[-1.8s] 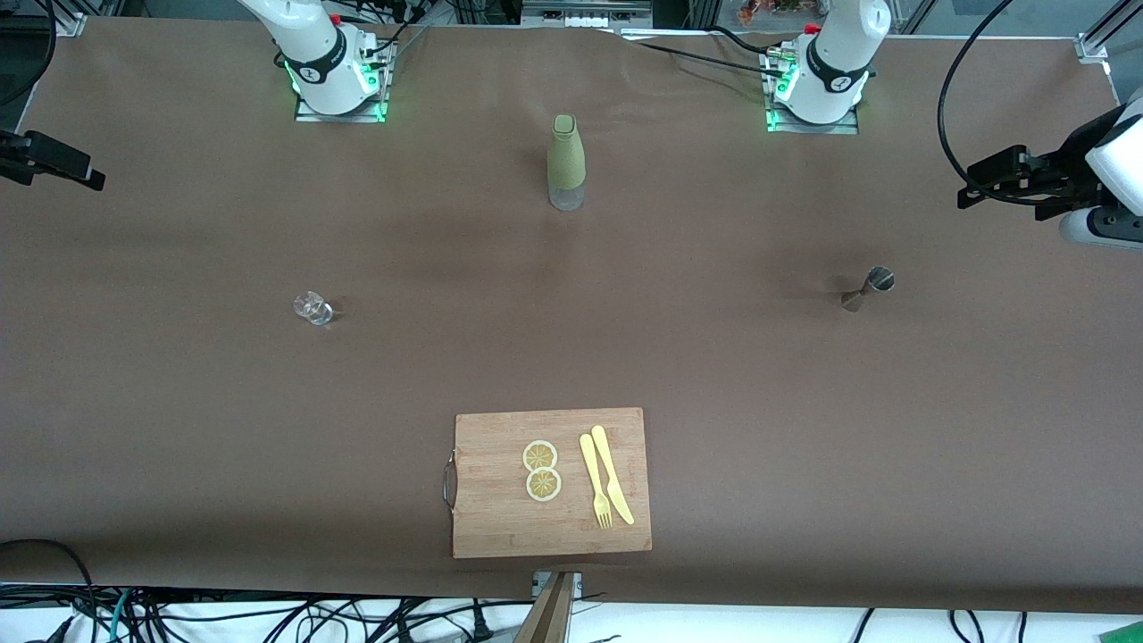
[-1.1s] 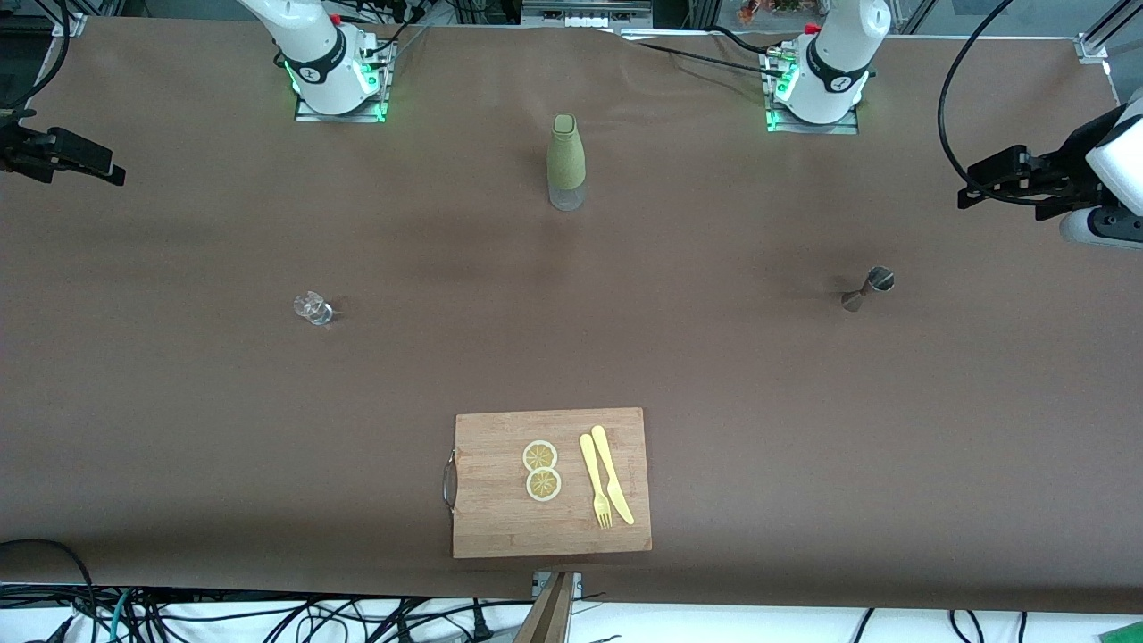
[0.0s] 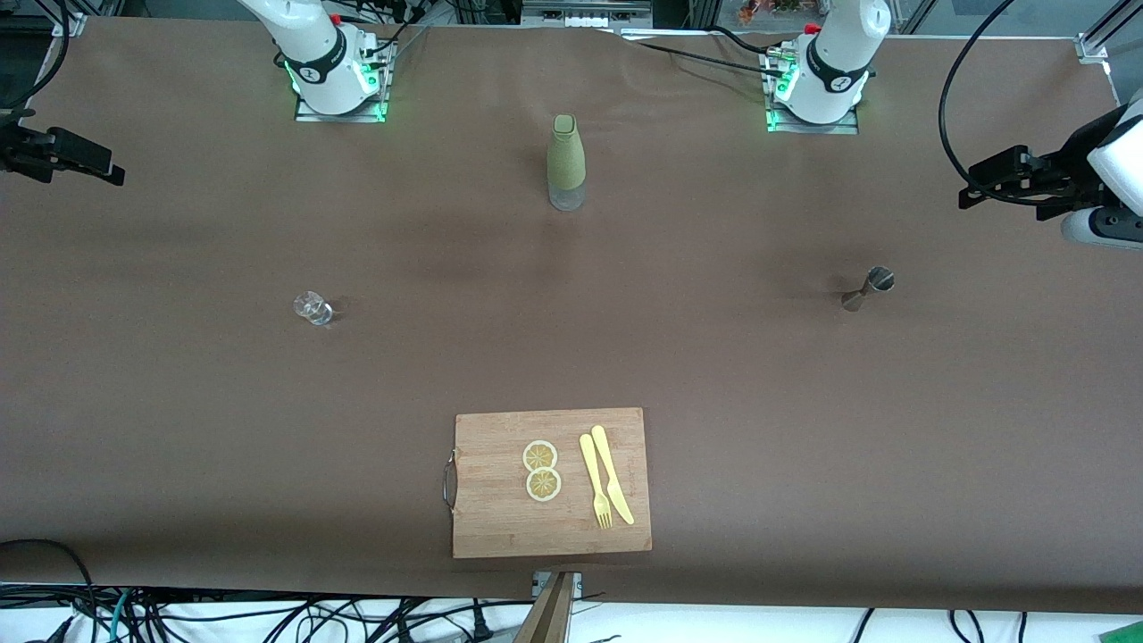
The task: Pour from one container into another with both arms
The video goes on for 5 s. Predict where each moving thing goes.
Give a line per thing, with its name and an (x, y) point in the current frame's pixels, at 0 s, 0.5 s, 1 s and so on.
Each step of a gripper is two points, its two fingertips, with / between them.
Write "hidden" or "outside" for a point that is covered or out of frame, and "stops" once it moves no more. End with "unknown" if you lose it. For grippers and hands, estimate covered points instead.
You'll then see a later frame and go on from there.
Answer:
robot's left gripper: (963, 201)/(1035, 211) (978, 203)/(1050, 211) (1019, 206)/(1090, 211) (1058, 203)/(1127, 212) (1067, 199)/(1133, 215) (1085, 204)/(1135, 227) (1030, 239)/(1049, 281) (980, 252)/(982, 301) (947, 272)/(953, 320) (912, 271)/(919, 316) (880, 273)/(885, 317)
robot's right gripper: (51, 176)/(118, 179) (49, 176)/(116, 179) (50, 177)/(117, 180) (32, 177)/(99, 177) (18, 195)/(74, 172) (42, 210)/(88, 176) (107, 244)/(123, 196) (159, 274)/(159, 222) (211, 301)/(212, 253) (252, 320)/(256, 275) (280, 327)/(284, 283)

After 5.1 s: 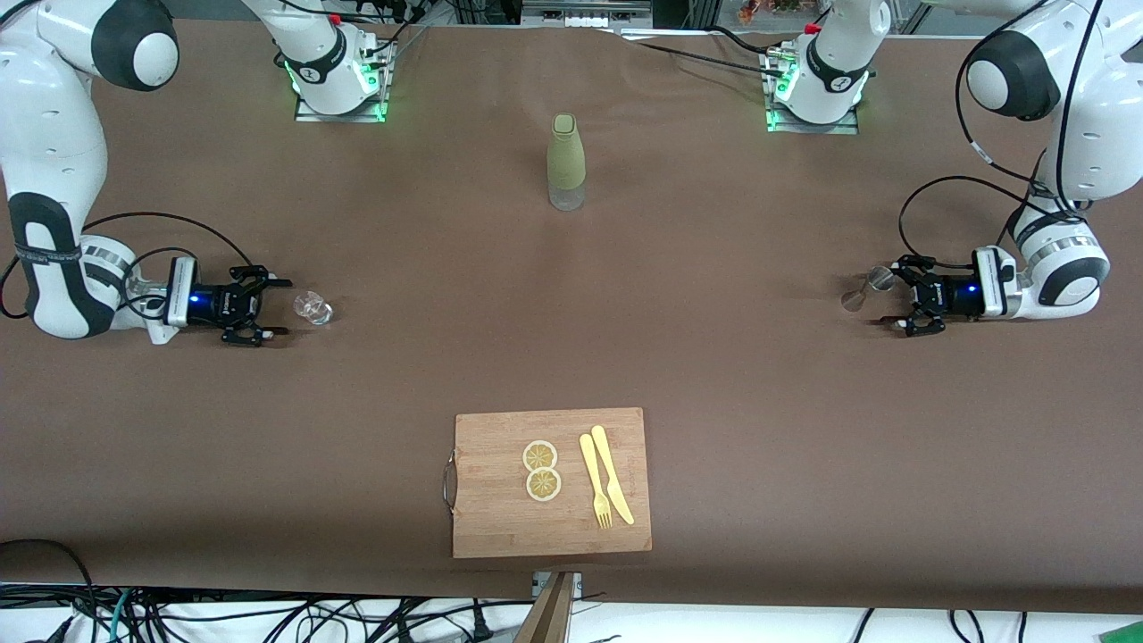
small clear glass: (314, 309) (314, 309) (314, 309) (306, 309) (302, 309) (308, 311) (319, 320) (343, 334) (370, 349) (410, 364) (470, 362)
metal jigger: (868, 289) (868, 289) (868, 289) (868, 289) (868, 290) (866, 292) (858, 293) (825, 306) (771, 324) (688, 344) (614, 338)
robot's left gripper: (876, 275)/(881, 319) (862, 277)/(866, 320) (858, 280)/(862, 317) (859, 279)/(862, 315) (857, 282)/(859, 309) (855, 290)/(856, 300) (847, 291)/(848, 302) (847, 293)/(847, 304) (762, 322)/(762, 334) (670, 344)/(671, 356) (603, 336)/(605, 348)
robot's right gripper: (287, 329)/(291, 285) (307, 332)/(310, 289) (321, 331)/(321, 288) (330, 320)/(330, 299) (331, 312)/(331, 306) (341, 312)/(341, 306) (355, 321)/(354, 314) (370, 336)/(370, 328) (406, 355)/(406, 347) (447, 378)/(448, 370) (499, 377)/(502, 369)

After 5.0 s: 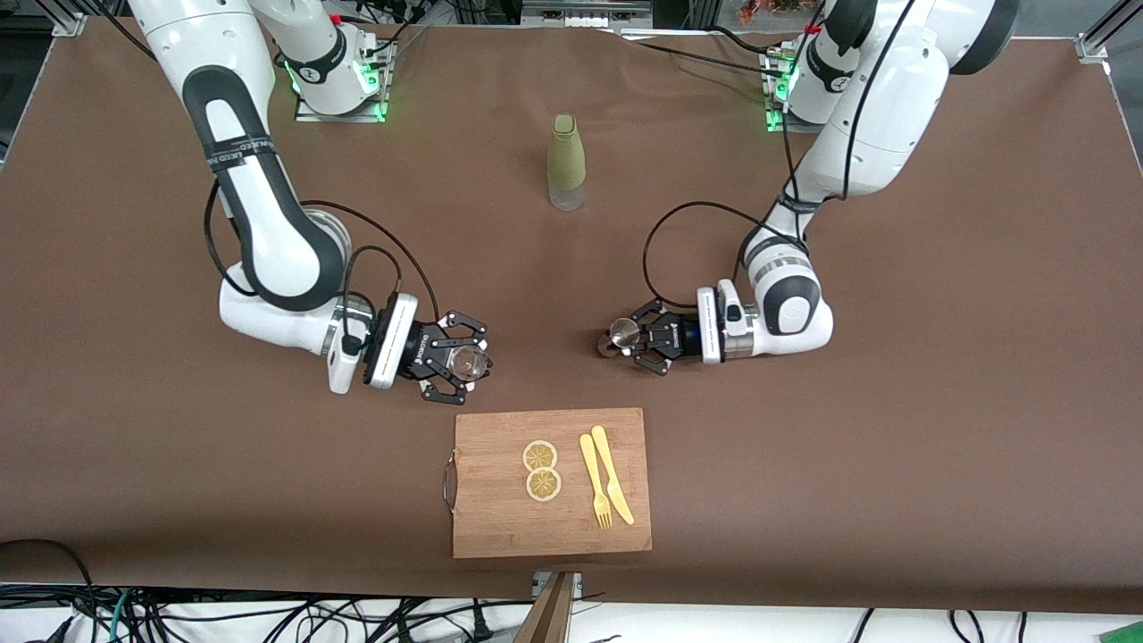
small clear glass: (468, 363) (502, 354) (525, 347) (527, 344) (522, 343) (523, 342) (527, 339) (527, 338) (528, 336) (529, 334) (496, 356)
metal jigger: (616, 338) (588, 338) (566, 337) (557, 338) (554, 339) (551, 340) (550, 341) (550, 341) (550, 341) (550, 341) (561, 347)
robot's left gripper: (606, 337)/(607, 349) (578, 339)/(580, 351) (551, 337)/(553, 348) (546, 339)/(549, 351) (546, 342)/(548, 354) stops
robot's right gripper: (498, 377)/(500, 369) (534, 372)/(537, 364) (542, 372)/(546, 366) (541, 372)/(544, 366) (538, 371)/(540, 365) (532, 375)/(534, 369) (535, 371)/(536, 366) (535, 370)/(535, 365) (534, 368)/(535, 363) (536, 365)/(538, 360) (522, 380)/(525, 374)

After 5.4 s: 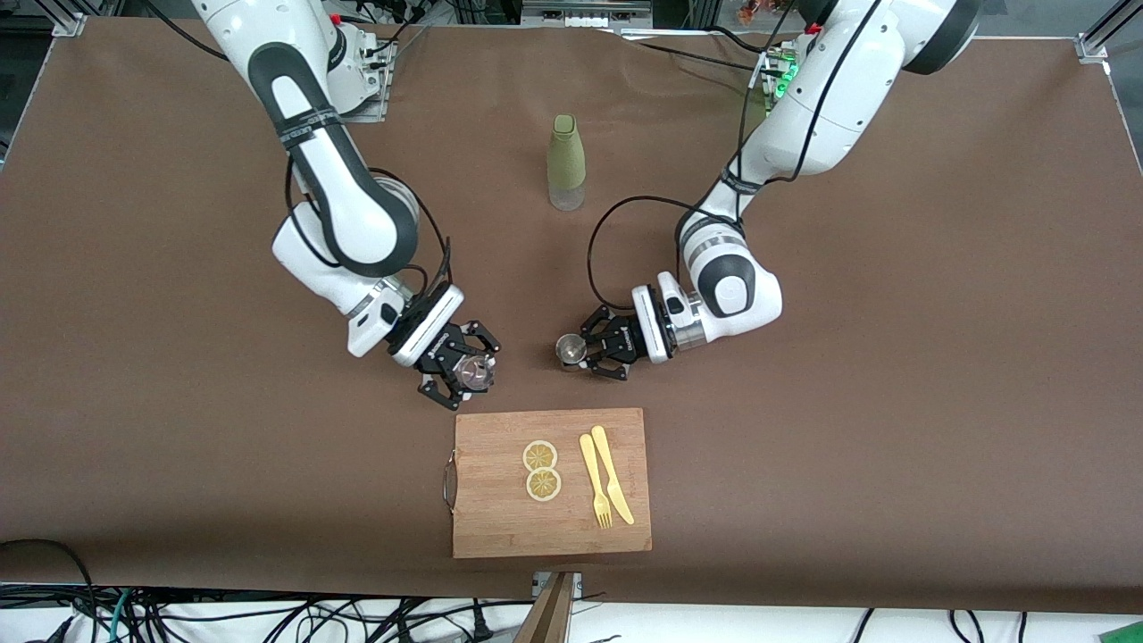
small clear glass: (473, 372) (378, 383) (333, 358) (292, 330) (292, 322) (295, 323) (296, 323) (301, 323) (299, 325) stops
metal jigger: (570, 352) (636, 330) (731, 306) (827, 282) (864, 279) (871, 284) stops
robot's left gripper: (561, 354)/(564, 365) (625, 330)/(626, 342) (740, 301)/(739, 311) (818, 279)/(817, 290) (853, 276)/(853, 286) (858, 282)/(858, 292) (857, 284)/(857, 297) (883, 287)/(881, 329) (947, 293)/(943, 340) (959, 298)/(971, 340) (902, 301)/(938, 330)
robot's right gripper: (493, 397)/(497, 391) (406, 405)/(410, 399) (331, 368)/(334, 362) (315, 345)/(320, 336) (302, 354)/(322, 315) (299, 361)/(321, 319) (301, 362)/(322, 320) (305, 360)/(325, 318) (305, 360)/(325, 318) (304, 361)/(324, 319) (296, 371)/(316, 328)

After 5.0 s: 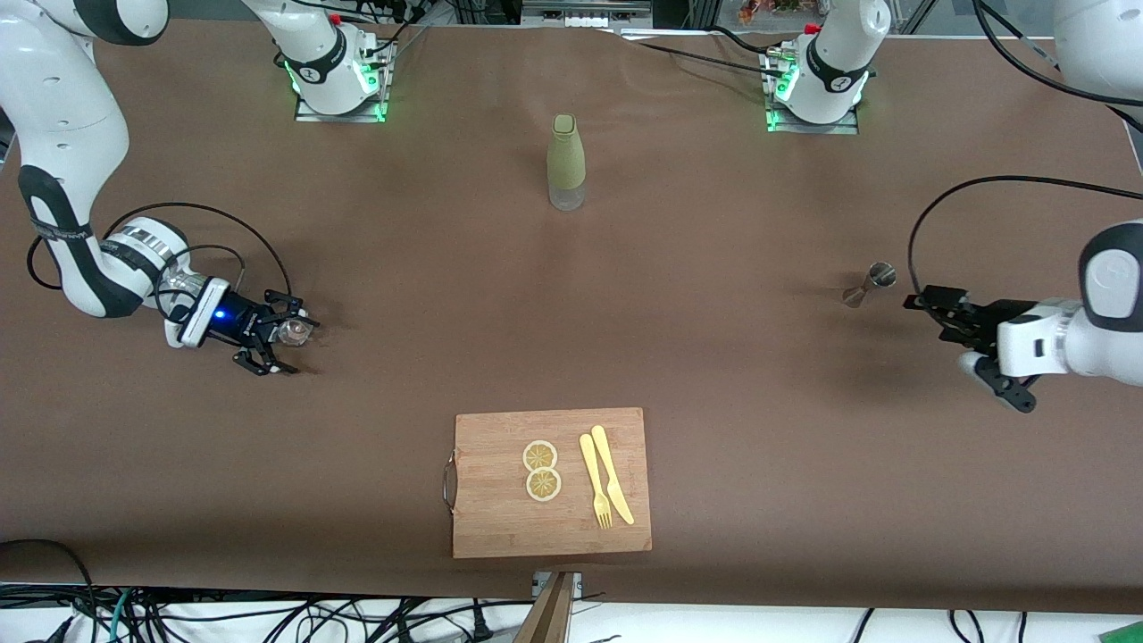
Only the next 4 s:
robot's left gripper: (907, 302)/(941, 331) (904, 278)/(956, 309) (951, 248)/(1018, 274) (936, 224)/(1007, 232) (950, 239)/(1021, 242) stops
robot's right gripper: (296, 370)/(317, 327) (292, 371)/(313, 327) (298, 353)/(313, 308) (284, 338)/(296, 294) (235, 341)/(247, 295) (182, 331)/(195, 283) (113, 291)/(144, 248) (74, 230)/(127, 202) (78, 189)/(151, 184)

